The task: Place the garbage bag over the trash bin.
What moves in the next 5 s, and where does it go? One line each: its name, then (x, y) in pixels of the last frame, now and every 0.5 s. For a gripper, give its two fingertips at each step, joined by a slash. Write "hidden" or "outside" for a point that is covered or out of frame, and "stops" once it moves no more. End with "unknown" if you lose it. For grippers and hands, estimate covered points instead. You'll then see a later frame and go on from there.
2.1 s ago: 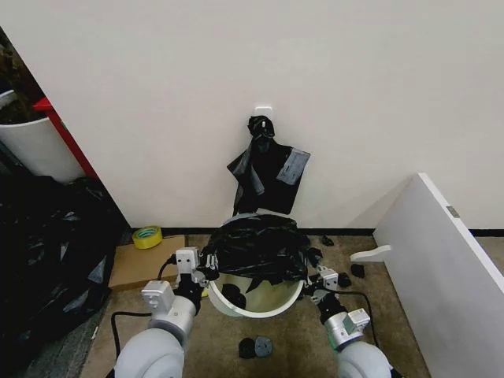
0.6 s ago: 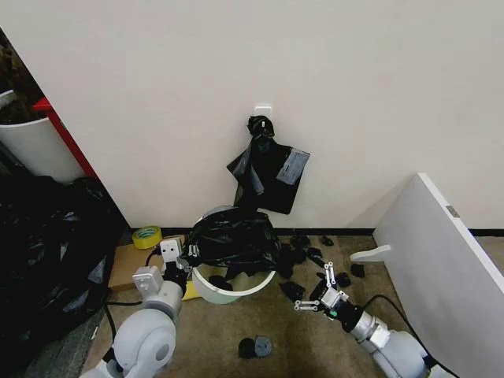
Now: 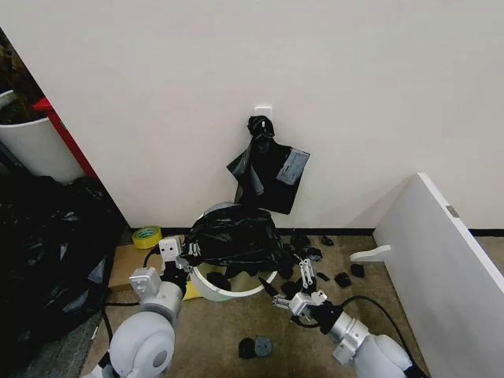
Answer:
black garbage bag: (235, 239) (238, 242) (239, 243) (243, 242) (250, 239) (244, 241) (242, 246) (239, 245) (234, 241) stops
white trash bin: (234, 253) (236, 254) (239, 253) (242, 253) (245, 255) (241, 253) (238, 251) (236, 248) (233, 245) stops
robot's left gripper: (195, 234)/(196, 233) (198, 233)/(199, 233) (198, 232)/(200, 232) (207, 236)/(209, 235) (204, 235)/(206, 235) (199, 235)/(201, 234) (198, 232)/(199, 232) (196, 230)/(197, 229) (191, 228)/(193, 228) stops
robot's right gripper: (281, 253)/(263, 279) (271, 249)/(257, 277) (261, 260)/(251, 292) (259, 257)/(250, 281) (257, 260)/(253, 267) (254, 268)/(254, 268) (237, 306)/(237, 306) (246, 295)/(245, 297) (250, 277)/(242, 301) (248, 273)/(244, 283) (248, 274)/(248, 274)

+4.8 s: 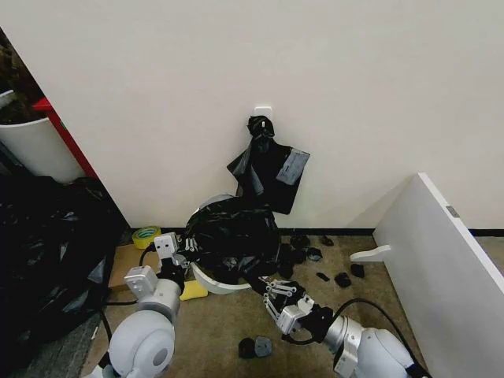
black garbage bag: (232, 239) (232, 240) (229, 239) (230, 239) (231, 239) (232, 239) (234, 244) (236, 244) (229, 232) (222, 221) (234, 224)
white trash bin: (232, 245) (231, 243) (228, 243) (229, 243) (230, 243) (231, 243) (232, 244) (236, 239) (236, 234) (235, 229) (247, 233)
robot's left gripper: (191, 228)/(193, 228) (190, 227)/(191, 227) (187, 226)/(188, 226) (188, 226)/(190, 226) (189, 226)/(191, 226) (189, 226)/(191, 226) (190, 226)/(191, 226) (190, 222)/(192, 222) (190, 218)/(191, 218) (189, 224)/(190, 223) (202, 229)/(203, 228)
robot's right gripper: (246, 277)/(246, 277) (241, 307)/(240, 307) (242, 300)/(241, 302) (248, 273)/(240, 295) (250, 268)/(242, 292) (249, 273)/(247, 278) (238, 296)/(238, 297) (241, 321)/(241, 322) (246, 316)/(246, 317) (267, 274)/(257, 290) (263, 257)/(248, 268)

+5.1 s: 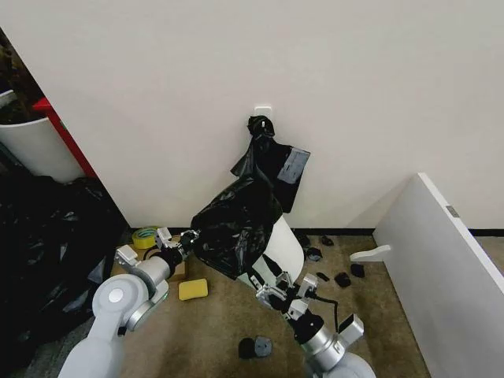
black garbage bag: (238, 225) (238, 226) (238, 227) (237, 231) (242, 226) (245, 229) (246, 240) (245, 271) (248, 297) (249, 298) (250, 306)
white trash bin: (250, 234) (250, 233) (252, 235) (247, 237) (243, 228) (250, 228) (248, 238) (245, 266) (248, 283) (249, 284) (251, 291)
robot's left gripper: (205, 230)/(205, 229) (206, 232)/(207, 231) (206, 232)/(206, 231) (203, 231)/(203, 230) (204, 224)/(204, 223) (206, 223)/(207, 222) (209, 224)/(210, 223) (222, 237)/(223, 238) (231, 255)/(232, 256) (231, 254)/(232, 256) (233, 261)/(234, 263)
robot's right gripper: (261, 255)/(247, 264) (263, 242)/(255, 247) (261, 243)/(258, 245) (267, 243)/(267, 243) (277, 253)/(277, 253) (282, 260)/(276, 267) (347, 233)/(340, 257) (313, 222)/(294, 251) (298, 252)/(288, 285) (293, 262)/(288, 277) (292, 268)/(292, 268)

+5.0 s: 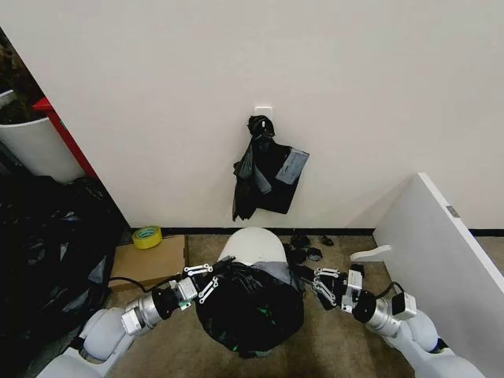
black garbage bag: (250, 306) (250, 306) (252, 309) (252, 309) (254, 309) (255, 309) (256, 312) (258, 314) (258, 314) stops
white trash bin: (251, 291) (252, 290) (254, 287) (254, 287) (255, 288) (256, 287) (258, 290) (259, 292) (260, 292) (260, 292) (263, 294)
robot's left gripper: (233, 261)/(234, 263) (233, 260)/(234, 262) (236, 264)/(237, 265) (237, 265)/(238, 267) (239, 266)/(239, 268) (239, 265)/(240, 267) (243, 271)/(244, 273) stops
robot's right gripper: (292, 268)/(292, 268) (296, 265)/(295, 269) (304, 259)/(303, 278) (302, 271)/(305, 293) (301, 285)/(302, 290) (302, 284)/(302, 284) (304, 260)/(304, 260) (303, 279)/(306, 293) (304, 280)/(311, 305) (304, 292)/(305, 296) (304, 288)/(304, 288)

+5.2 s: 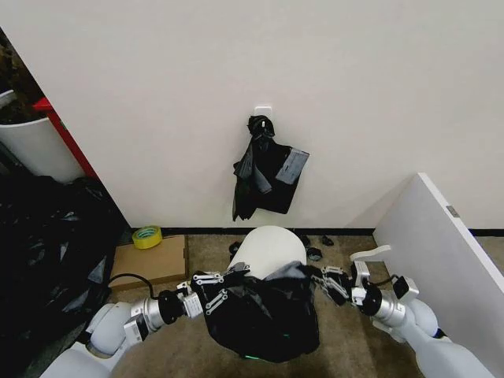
black garbage bag: (263, 313) (270, 313) (254, 277) (244, 250) (262, 260) (268, 265) (270, 269) (273, 275) (272, 276) stops
white trash bin: (265, 295) (269, 301) (254, 274) (245, 250) (261, 259) (267, 264) (269, 269) (272, 274) (271, 274) (265, 270) (268, 271)
robot's left gripper: (247, 274)/(247, 276) (251, 279)/(252, 281) (223, 242)/(224, 244) (208, 226)/(209, 226) (223, 234)/(225, 234) (230, 239)/(232, 240) (233, 243)/(234, 244) (237, 248)/(238, 249) (238, 251)/(240, 252) (231, 245)/(233, 246) (234, 246)/(235, 247)
robot's right gripper: (301, 267)/(301, 267) (297, 245)/(297, 245) (323, 217)/(316, 221) (328, 222)/(298, 226) (282, 248)/(266, 252) (275, 249)/(275, 249) (273, 241)/(272, 241) (259, 243)/(259, 243) (260, 242)/(260, 242) (259, 262)/(259, 262) (264, 277)/(264, 277)

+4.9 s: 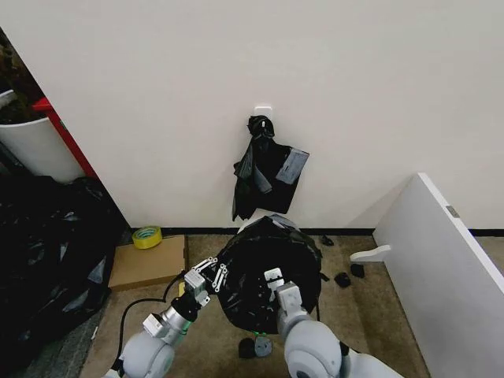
robot's right gripper: (263, 276)/(263, 276) (270, 262)/(270, 262) (259, 264)/(259, 264) (267, 277)/(267, 277) (269, 252)/(269, 252) (261, 249)/(261, 249) (261, 278)/(260, 278) (264, 270)/(264, 270) (269, 256)/(269, 256) (264, 287)/(263, 287) (268, 284)/(268, 284)

